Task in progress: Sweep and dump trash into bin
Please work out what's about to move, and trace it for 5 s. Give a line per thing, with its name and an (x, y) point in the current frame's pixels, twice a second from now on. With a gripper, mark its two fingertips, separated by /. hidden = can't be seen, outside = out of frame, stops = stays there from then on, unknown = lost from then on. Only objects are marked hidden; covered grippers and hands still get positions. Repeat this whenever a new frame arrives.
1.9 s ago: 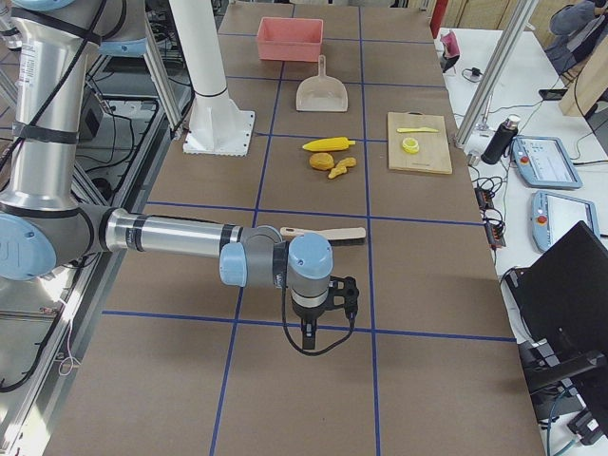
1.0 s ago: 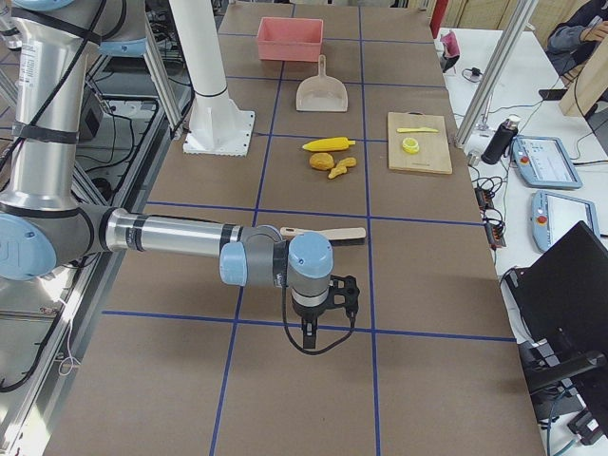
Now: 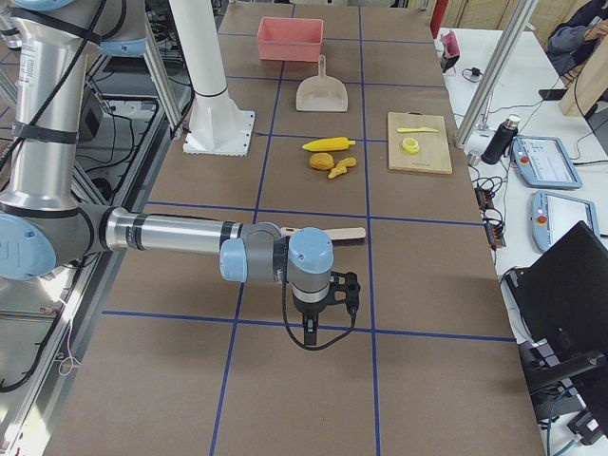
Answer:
robot's left gripper: (330, 0)/(329, 7) outside/(330, 6) outside/(333, 1) outside/(330, 5) (337, 1)/(327, 8) (345, 2)/(332, 9) outside/(341, 6) (357, 21)/(338, 25) (344, 43)/(325, 45) (340, 50)/(321, 51) (339, 57)/(321, 58)
robot's right gripper: (311, 305)/(311, 339) (311, 301)/(311, 335) (313, 298)/(313, 331) (313, 299)/(313, 332) (316, 287)/(319, 319) (318, 264)/(321, 295) (319, 219)/(319, 244) (303, 211)/(301, 233) (295, 223)/(292, 244) (291, 230)/(288, 248) (290, 236)/(289, 242)

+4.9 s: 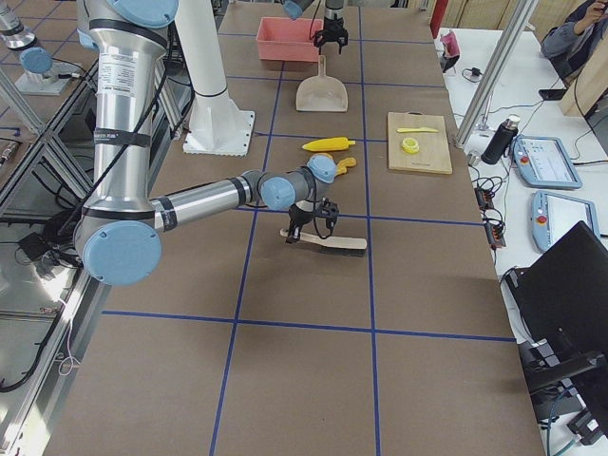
beige hand brush: (330, 243) (334, 236) (339, 229) (343, 221) (340, 211) (345, 204) (350, 197) (348, 194) (346, 191) (342, 187) (334, 178)
beige dustpan: (322, 91) (322, 91) (322, 91) (322, 91) (322, 91) (322, 90) (323, 88) (325, 99) (327, 109) (329, 117) (328, 119)
robot's left gripper: (339, 56)/(320, 57) (340, 65)/(322, 66) (337, 70)/(319, 71) (335, 70)/(317, 71) (333, 73)/(315, 74) (330, 75)/(317, 75) (322, 72)/(321, 72) (328, 75)/(327, 75) (331, 86)/(331, 86) (328, 98)/(327, 98) (327, 99)/(327, 99)
robot's right gripper: (290, 236)/(289, 243) (295, 230)/(294, 236) (306, 219)/(306, 226) (305, 214)/(305, 221) (303, 207)/(304, 214) (309, 202)/(310, 209) (312, 191)/(312, 199) (326, 183)/(326, 190) (315, 186)/(315, 194) (301, 179)/(301, 187) (294, 171)/(294, 178)

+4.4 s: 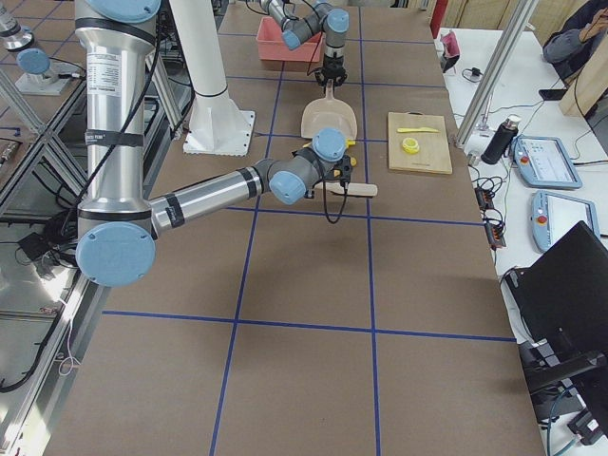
beige hand brush: (344, 189) (336, 180) (330, 175) (326, 166) (324, 151) (322, 137) (323, 132) (326, 136) (331, 149) (334, 156) (327, 143)
yellow toy corn cob: (329, 144) (329, 144) (329, 144) (330, 141) (331, 134) (333, 127) stops
brown toy potato: hidden (321, 162) (321, 161) (320, 155) (319, 143) (318, 132) hidden hidden hidden hidden hidden
toy ginger root: (342, 167) (342, 167) (343, 166) (343, 161) (343, 154) (343, 147) (341, 146) (340, 147) (340, 147) (339, 145) (334, 135)
robot's right gripper: (304, 182)/(304, 190) (295, 171)/(295, 179) (294, 169)/(294, 176) (291, 164)/(291, 171) (287, 147)/(287, 154) (286, 131)/(286, 138) (288, 124)/(288, 131) (294, 126)/(293, 132) (302, 141)/(301, 148) (298, 150)/(298, 157) (293, 138)/(292, 145)

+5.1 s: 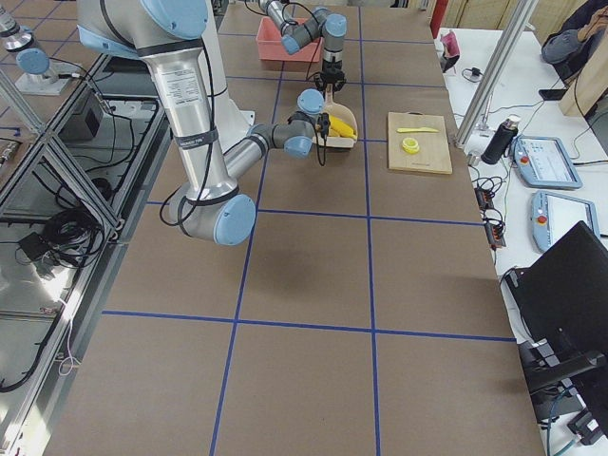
beige hand brush: (326, 142) (326, 135) (326, 128) (337, 127) (349, 134) (353, 176) (358, 218) (348, 231) (338, 242) (334, 243) (333, 243)
beige dustpan: (330, 120) (331, 120) (333, 121) (337, 120) (342, 115) (355, 93) (367, 72) (369, 41) (370, 11) (363, 3) (355, 2)
yellow toy corn cob: (335, 124) (337, 124) (338, 124) (342, 121) (349, 114) (361, 92) (374, 70) (376, 37) (376, 5) (361, 1) hidden
brown toy potato: hidden hidden (315, 131) (319, 130) (325, 125) (339, 102) (352, 78) (357, 46) (362, 15) (355, 3) (350, 2)
toy ginger root: (333, 134) (335, 134) (336, 133) (340, 130) (345, 123) (357, 100) (368, 76) (372, 44) (375, 13) (368, 7) (361, 5)
robot's left gripper: (328, 101)/(328, 101) (328, 101)/(328, 100) (329, 101)/(329, 101) (330, 101)/(329, 101) (331, 99)/(331, 99) (335, 92)/(335, 92) (346, 63)/(346, 63) (347, 31)/(347, 31) (339, 11)/(339, 11) (331, 4)/(331, 5) (325, 4)/(325, 4)
robot's right gripper: (292, 137)/(292, 143) (291, 124)/(290, 130) (291, 120)/(290, 127) (295, 115)/(294, 121) (316, 125)/(315, 131) (328, 169)/(329, 176) (320, 210)/(320, 217) (308, 232)/(307, 239) (300, 233)/(299, 240) (296, 232)/(295, 239) (295, 233)/(294, 240)

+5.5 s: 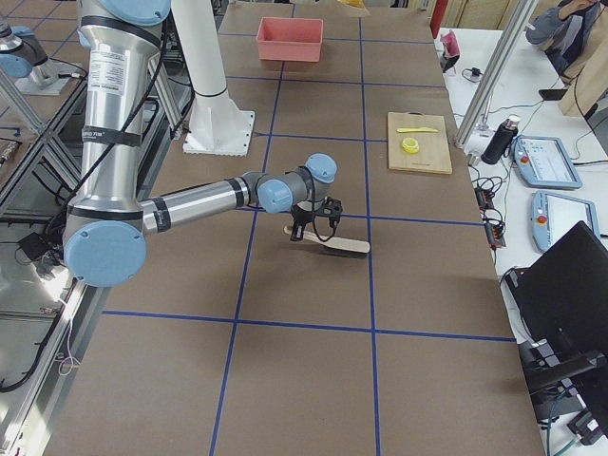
beige dustpan: (348, 2) (337, 1) (335, 0) (334, 0) (334, 0) (333, 0) (332, 0) (332, 1) (331, 2) (325, 2) (314, 2)
yellow toy corn cob: hidden hidden hidden hidden hidden hidden hidden hidden (335, 1) (330, 1) (319, 1)
brown toy potato: (344, 1) hidden hidden hidden hidden hidden hidden hidden (322, 3) (316, 3) (304, 3)
toy ginger root: (355, 4) (347, 2) hidden hidden hidden hidden hidden hidden (332, 7) (325, 7) (313, 7)
robot's left gripper: (317, 2)/(317, 3) outside/(308, 0) outside outside outside outside outside outside outside outside outside
robot's right gripper: (294, 234)/(293, 240) (294, 235)/(293, 241) (295, 231)/(293, 244) (301, 223)/(297, 246) (327, 239)/(323, 265) (323, 293)/(323, 325) (323, 299)/(324, 331) (320, 292)/(322, 324) (313, 292)/(314, 324) stops

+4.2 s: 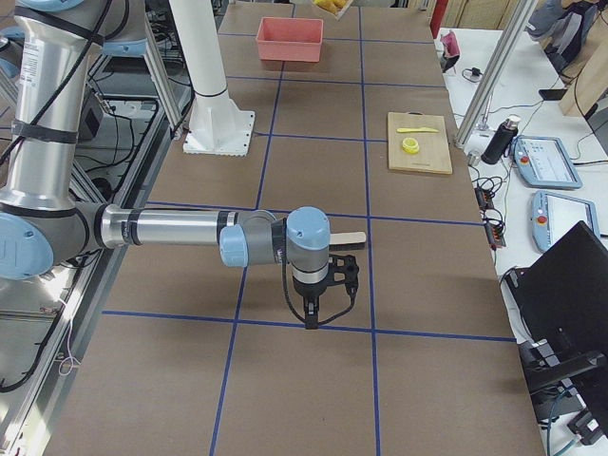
beige dustpan: (331, 2) (320, 2) (309, 2) (299, 3) (289, 4) (280, 5) (274, 8) (271, 11) (268, 14) (263, 15) (258, 13)
yellow toy corn cob: (335, 1) (325, 1) (314, 1) (303, 1) (294, 2) (284, 3) (278, 6) (275, 11) (271, 15) (267, 16) (262, 15)
brown toy potato: (322, 3) (310, 3) (299, 4) (288, 5) (278, 7) (267, 9) (261, 12) (259, 16) (257, 19) (254, 19) (251, 19)
toy ginger root: (332, 7) (319, 7) (307, 7) (297, 7) (289, 9) (280, 10) (276, 13) (274, 18) (273, 23) (274, 28) (275, 31)
robot's left gripper: outside outside outside outside outside outside (257, 0)/(256, 0) (255, 2)/(255, 2) (253, 5)/(253, 5) (247, 4)/(247, 4) outside

